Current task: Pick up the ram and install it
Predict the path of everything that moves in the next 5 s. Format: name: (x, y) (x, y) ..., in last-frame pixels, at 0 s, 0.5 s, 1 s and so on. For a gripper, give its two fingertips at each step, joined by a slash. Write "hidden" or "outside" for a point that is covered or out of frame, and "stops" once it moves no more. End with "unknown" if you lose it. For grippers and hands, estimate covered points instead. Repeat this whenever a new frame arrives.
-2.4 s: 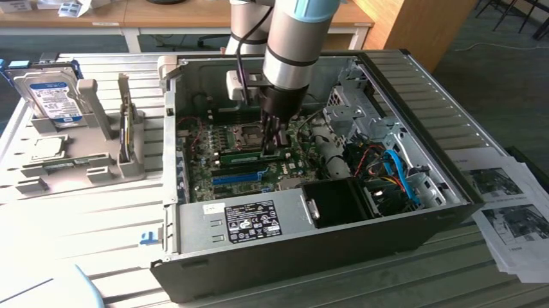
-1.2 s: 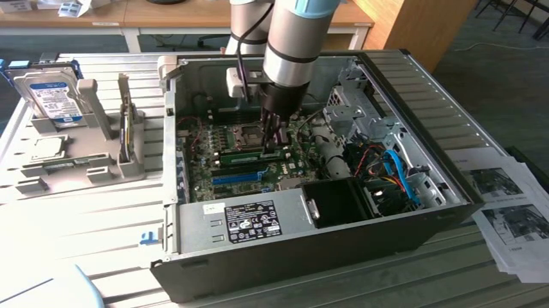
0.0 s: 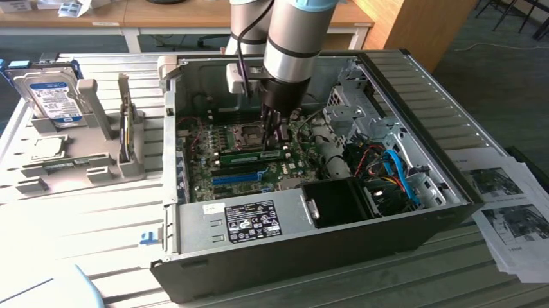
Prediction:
black robot gripper: (262, 152)/(268, 143) (262, 151)/(268, 142) (263, 150)/(268, 141) (263, 149)/(268, 139) (264, 147)/(268, 138) (264, 146)/(268, 136) (264, 143)/(269, 134) (264, 142)/(269, 132) (265, 139)/(269, 129) (265, 135)/(269, 126) (266, 132)/(270, 123)

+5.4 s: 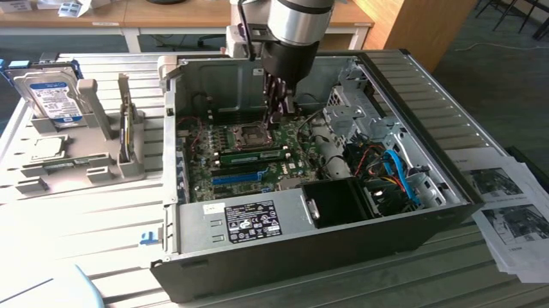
black robot gripper: (266, 130)/(270, 121) (266, 128)/(270, 118) (266, 125)/(271, 116) (267, 121)/(271, 113) stops

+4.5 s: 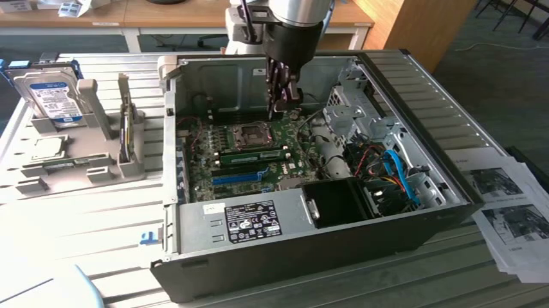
black robot gripper: (270, 120)/(274, 111) (270, 120)/(274, 111) (270, 120)/(274, 111) (270, 118)/(274, 110) (270, 117)/(274, 110) (270, 117)/(274, 110) (271, 117)/(274, 110) (274, 117)/(277, 109) (278, 116)/(281, 109) (282, 116)/(285, 108) (284, 116)/(287, 108)

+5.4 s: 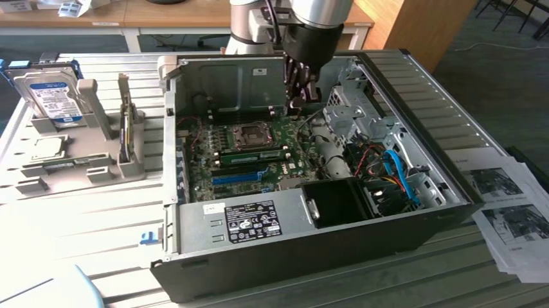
black robot gripper: (286, 116)/(289, 108) (289, 115)/(293, 107) (293, 115)/(297, 107) (298, 115)/(302, 106) (301, 115)/(304, 106) (302, 115)/(305, 106) (299, 115)/(302, 107) (296, 115)/(299, 107) (292, 115)/(296, 107) stops

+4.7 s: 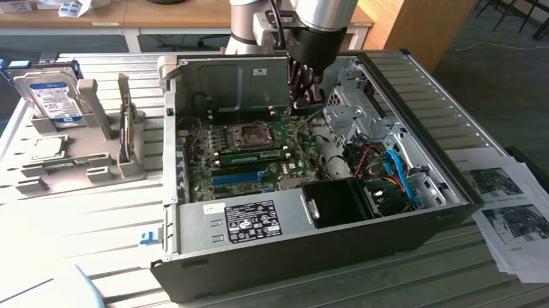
black robot gripper: (289, 116)/(293, 108) (289, 117)/(293, 110) (289, 119)/(293, 111) (289, 120)/(292, 113) (289, 122)/(292, 114) (288, 123)/(292, 115) (288, 124)/(292, 116) stops

